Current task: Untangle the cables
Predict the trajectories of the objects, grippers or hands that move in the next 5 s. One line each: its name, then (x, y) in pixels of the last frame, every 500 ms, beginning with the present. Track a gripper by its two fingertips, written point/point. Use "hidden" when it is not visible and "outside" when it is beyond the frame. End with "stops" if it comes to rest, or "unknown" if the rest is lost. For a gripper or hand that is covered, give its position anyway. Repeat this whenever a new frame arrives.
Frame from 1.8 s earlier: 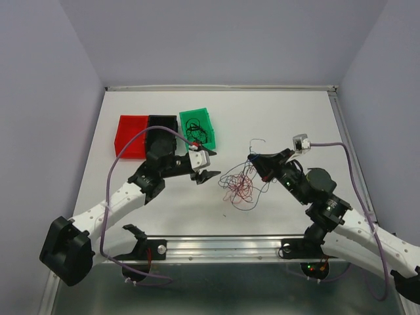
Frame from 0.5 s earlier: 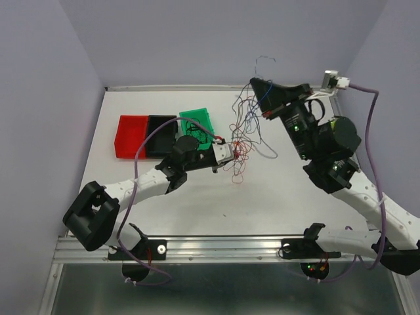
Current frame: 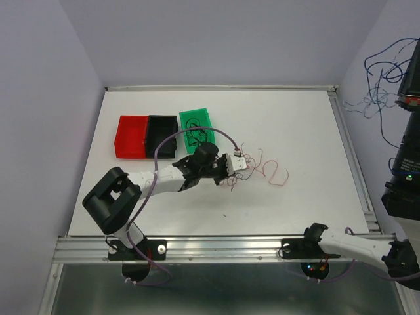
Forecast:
blue cable bundle: (381, 87) (299, 108) (235, 118) (224, 138) (216, 150) (212, 154) (197, 139) (177, 129) (159, 127) (163, 133) (163, 137)
robot's left gripper: (235, 174)/(235, 174) (227, 155)/(232, 171) (193, 129)/(207, 152) (194, 131)/(206, 155) (202, 137)/(210, 161) (212, 143)/(213, 146) (192, 121)/(192, 121) (154, 111)/(154, 111) (140, 113)/(140, 113) (154, 125)/(154, 125) (158, 133)/(158, 133)
robot's right gripper: outside (303, 70)/(303, 70) (233, 91)/(233, 91) (214, 118)/(214, 118) (203, 130)/(203, 130) (196, 143)/(196, 143) (212, 138)/(227, 129) (227, 140)/(246, 137) stops

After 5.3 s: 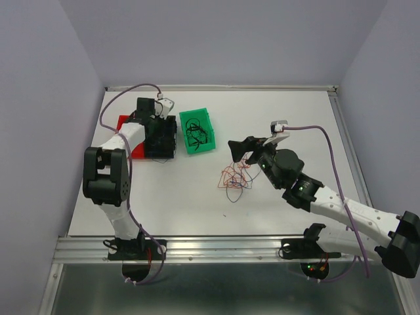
blue cable bundle: (161, 139) (161, 139) (161, 140) (161, 140) (159, 140) (152, 140) (152, 151) stops
robot's left gripper: (153, 131)/(159, 134) (144, 118)/(156, 126) (153, 104)/(164, 110) (156, 110)/(164, 115) (161, 117)/(161, 117) (156, 111)/(156, 111) (159, 135)/(159, 135) (160, 142)/(163, 144) (150, 125)/(158, 131) (167, 152)/(174, 164) (172, 166)/(178, 177)
robot's right gripper: (230, 140)/(249, 137) (230, 140)/(249, 138) (229, 141)/(249, 138) (230, 141)/(249, 138) (230, 141)/(249, 138) (230, 141)/(249, 138) (230, 141)/(249, 138) (230, 141)/(249, 138) (220, 151)/(239, 147) (221, 150)/(239, 147) (226, 144)/(245, 141)

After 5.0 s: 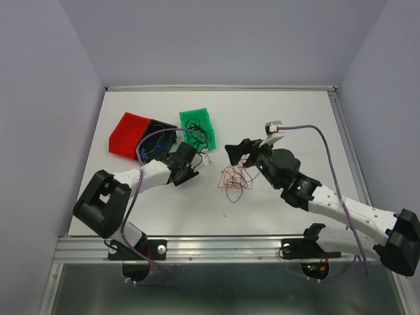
blue cable bundle: (152, 150) (151, 150) (150, 150) (150, 150) (149, 150) (146, 150) (144, 148) (144, 148) (147, 147) stops
robot's left gripper: (172, 166)/(178, 177) (174, 158)/(180, 167) (178, 160)/(180, 163) (177, 162)/(178, 163) (174, 165)/(174, 165) (166, 143)/(166, 143) (154, 141)/(154, 141) (155, 144)/(156, 144) (148, 133)/(156, 140) (186, 134)/(194, 146) (205, 149)/(212, 160)
robot's right gripper: (226, 144)/(245, 141) (226, 144)/(245, 141) (226, 144)/(245, 141) (226, 144)/(245, 141) (227, 143)/(246, 140) (227, 143)/(246, 140) (227, 143)/(246, 140) (226, 145)/(244, 141) (227, 161)/(246, 159) (255, 169)/(276, 170) (277, 171)/(280, 172)

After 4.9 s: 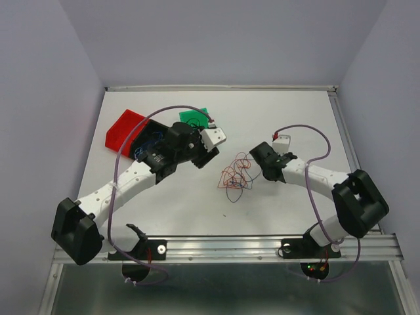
long blue cable: (240, 179) (240, 179) (239, 175) (234, 169) (232, 166) (232, 163) (230, 156) (207, 169) stops
long red cable: (235, 177) (235, 177) (233, 175) (230, 176) (229, 176) (228, 175) (222, 174) (217, 173) stops
short red cable: (270, 169) (265, 166) (255, 154) (240, 143) (233, 138) (229, 127) (217, 86) (210, 89) (142, 114) (118, 121) (124, 116)
robot's left gripper: (207, 144)/(214, 156) (205, 145)/(213, 157) (203, 129)/(216, 150) (219, 108)/(229, 131) (229, 125)/(232, 144) (232, 131)/(232, 131) (224, 89)/(224, 89) (215, 82)/(215, 82) (131, 108)/(131, 108) (121, 126)/(121, 126) (123, 120)/(123, 120)
robot's right gripper: (275, 170)/(284, 171) (272, 163)/(272, 163) (251, 126)/(251, 126) (235, 127)/(235, 127) (234, 126)/(234, 126) (230, 130)/(246, 124) (225, 151)/(242, 143) (210, 155)/(222, 147) (218, 153)/(231, 146) (221, 153)/(233, 147) (226, 152)/(238, 147)

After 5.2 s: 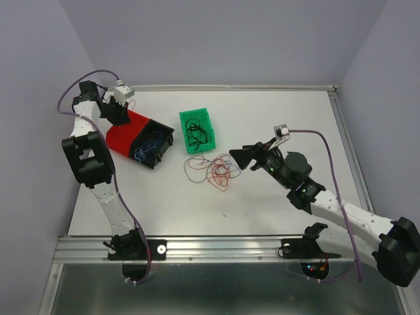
long blue cable: (207, 169) (207, 169) (207, 169) (207, 170) (210, 171) (231, 169) (245, 166) (243, 159) (268, 139) (318, 106) (310, 111)
long red cable: (217, 173) (217, 173) (217, 173) (217, 173) (218, 175) (233, 181) (243, 184) (240, 179) (242, 184) (243, 186) (245, 186)
short red cable: (127, 115) (129, 122) (127, 127) stops
robot's left gripper: (131, 122)/(131, 122) (131, 130)/(131, 130) (122, 127)/(131, 131) (111, 111)/(123, 117) (160, 113)/(170, 123) (215, 123)/(222, 138) (228, 146)/(230, 166) (245, 152)/(248, 166) (246, 163)/(247, 167) (249, 173)/(250, 177) (239, 152)/(246, 168)
robot's right gripper: (230, 150)/(242, 146) (230, 150)/(243, 148) (226, 158)/(240, 158) (215, 160)/(230, 159) (223, 167)/(223, 167) (234, 142)/(234, 142) (242, 141)/(242, 141) (240, 136)/(240, 136) (293, 86)/(293, 86) (418, 1)/(418, 1) (360, 19)/(360, 19)

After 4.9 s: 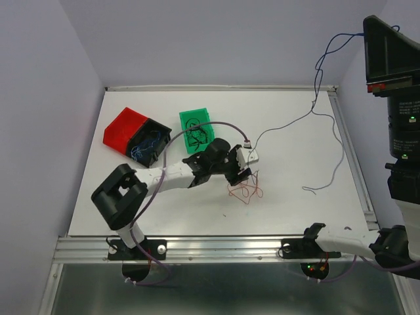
long blue cable: (318, 109) (290, 116) (261, 127) (243, 126) (243, 132) (243, 134) (240, 133) (240, 130) (230, 134) (221, 137) (214, 135)
long red cable: (245, 187) (243, 185) (242, 184) (241, 184) (241, 184) (241, 184) (241, 184) (241, 184) (239, 185) (237, 185) (236, 185)
robot's left gripper: (243, 163)/(248, 178) (220, 129)/(230, 147) (217, 83)/(229, 111) (249, 99)/(251, 124) (252, 122)/(248, 144) (242, 118)/(238, 143) (250, 125)/(246, 148) (250, 150)/(250, 152) (238, 157)/(238, 157) (224, 163)/(224, 163) (211, 105)/(211, 105)
robot's right gripper: (366, 13)/(366, 13) (338, 35)/(338, 35) (276, 49)/(276, 49) (255, 56)/(255, 56) (251, 58)/(251, 58) (260, 62)/(260, 62) (253, 63)/(253, 63) (260, 57)/(260, 57) (285, 52)/(285, 52) (258, 90)/(258, 90) (222, 137)/(222, 137)

